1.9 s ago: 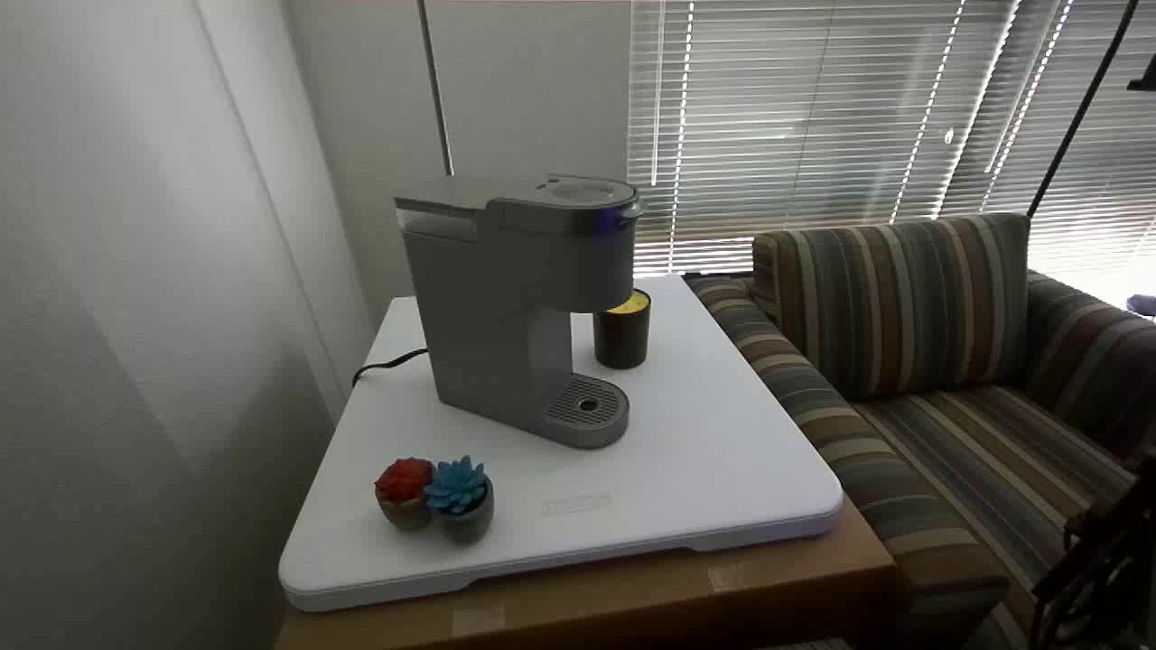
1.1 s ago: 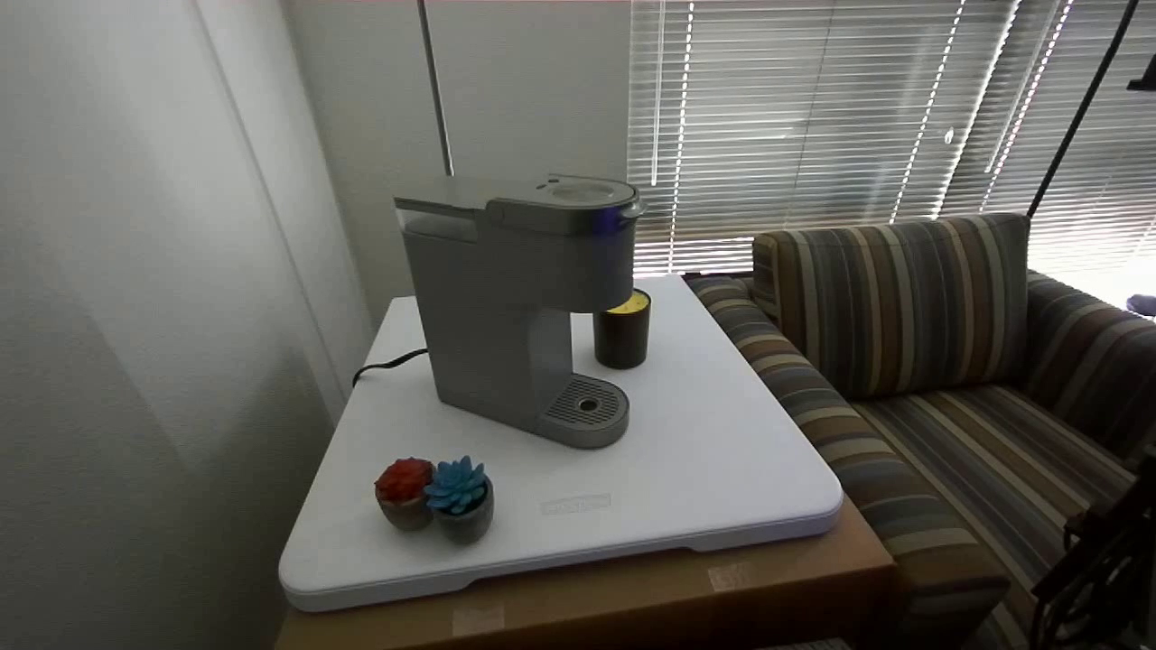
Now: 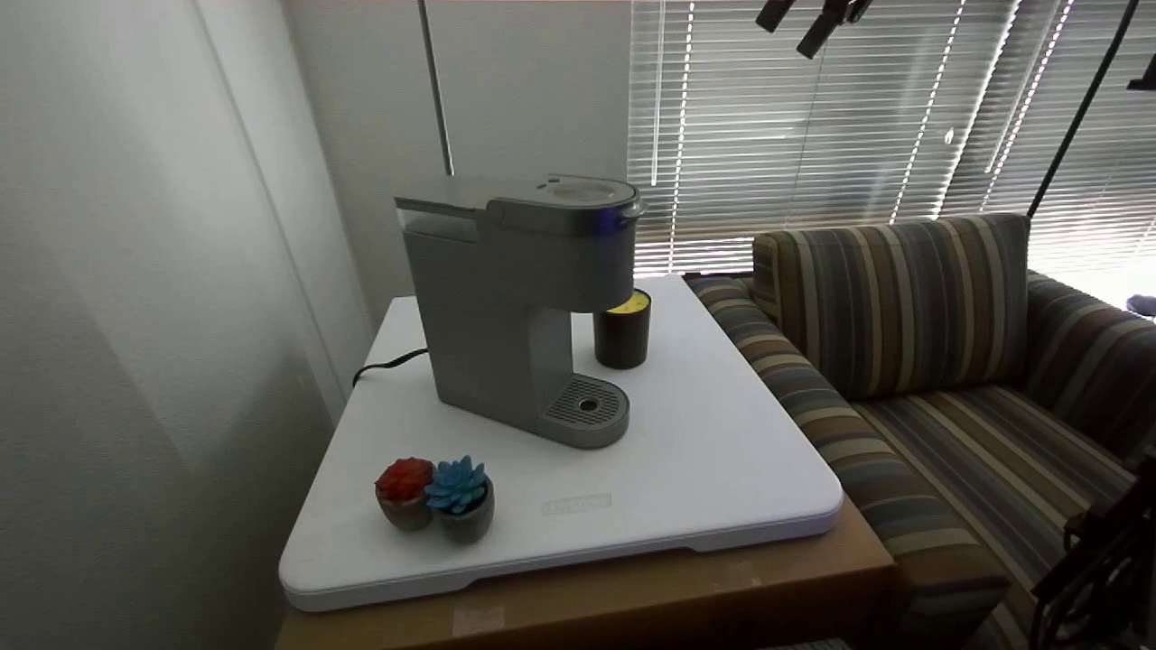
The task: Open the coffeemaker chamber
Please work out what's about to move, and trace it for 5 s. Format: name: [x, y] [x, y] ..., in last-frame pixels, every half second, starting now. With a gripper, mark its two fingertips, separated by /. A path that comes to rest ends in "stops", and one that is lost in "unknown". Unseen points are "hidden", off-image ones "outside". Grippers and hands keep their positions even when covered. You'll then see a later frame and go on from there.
gripper: [799, 49]/[765, 28] [790, 62]/[755, 41] [783, 179]/[755, 162] [788, 191]/[743, 180] [779, 213]/[712, 204] [767, 226]/[690, 216] [725, 260]/[677, 250] [688, 252]/[684, 251] [668, 249]/[667, 248] [648, 241]/[647, 240] [643, 235]/[642, 235]

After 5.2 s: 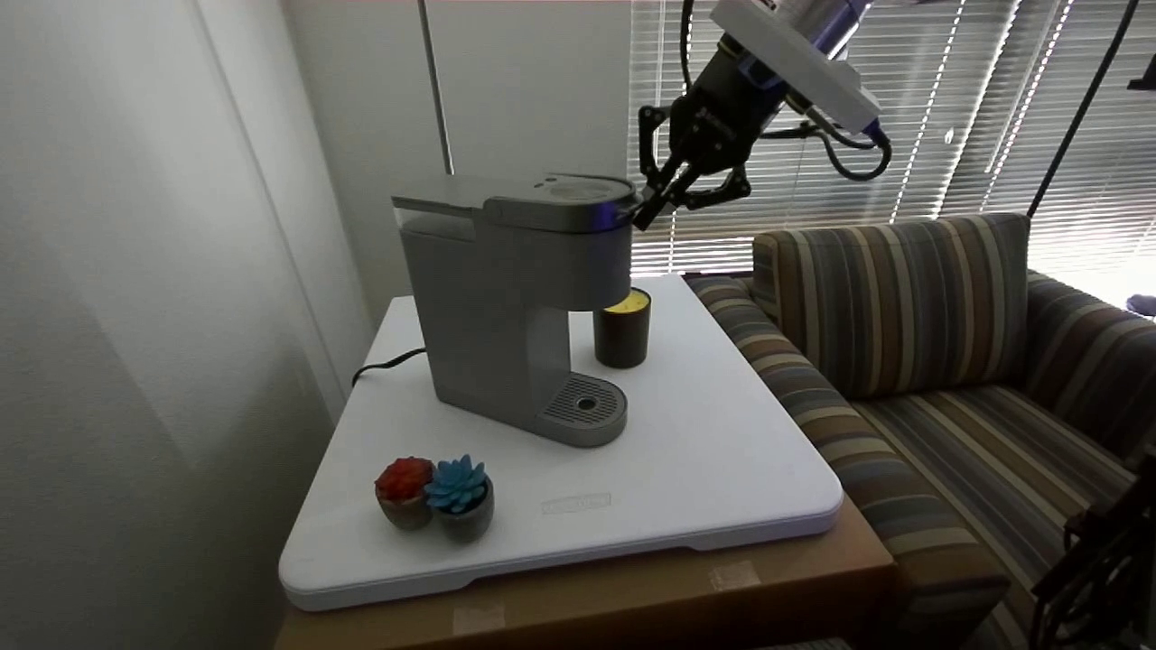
gray coffeemaker lid with handle: [560, 202] [560, 194] [560, 193] [560, 190] [560, 185] [560, 179] [559, 172] [555, 161] [552, 155] stops
gray coffeemaker: [513, 302] [511, 296] [511, 296] [511, 295] [509, 292] [509, 289] [509, 286] [509, 280] stops
gripper: [641, 230]/[640, 229] [635, 196]/[634, 195] [635, 193]/[634, 192] [631, 180]/[630, 180] [630, 175]/[629, 175] [630, 166]/[629, 166] [623, 148]/[622, 147] [609, 124]/[609, 123] [599, 104]/[599, 104] [593, 93]/[592, 92] [592, 92]/[591, 92]

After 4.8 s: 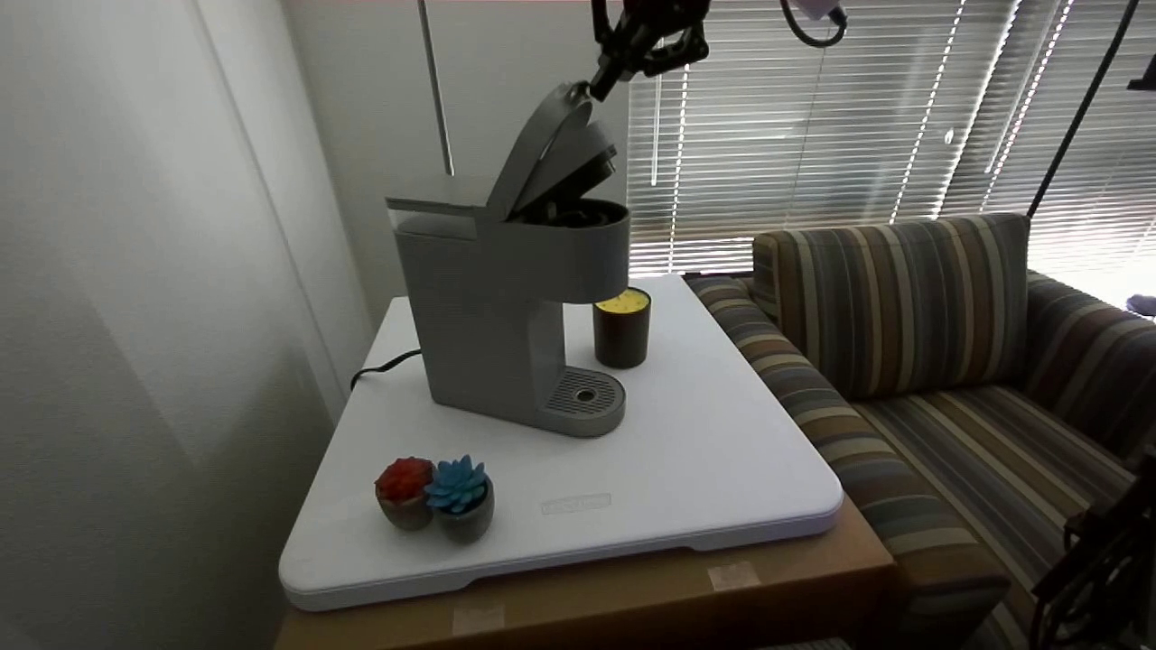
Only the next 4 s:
gray coffeemaker lid with handle: [551, 153] [549, 150] [544, 144] [540, 141] [536, 140] stops
gripper: [593, 93]/[592, 93] [586, 88]/[585, 87] [568, 76]/[568, 76] [557, 70]/[556, 70] [535, 64]/[534, 63] [524, 64]/[523, 63] [554, 77]/[553, 76] [613, 111]/[612, 110] [647, 128]/[618, 118]

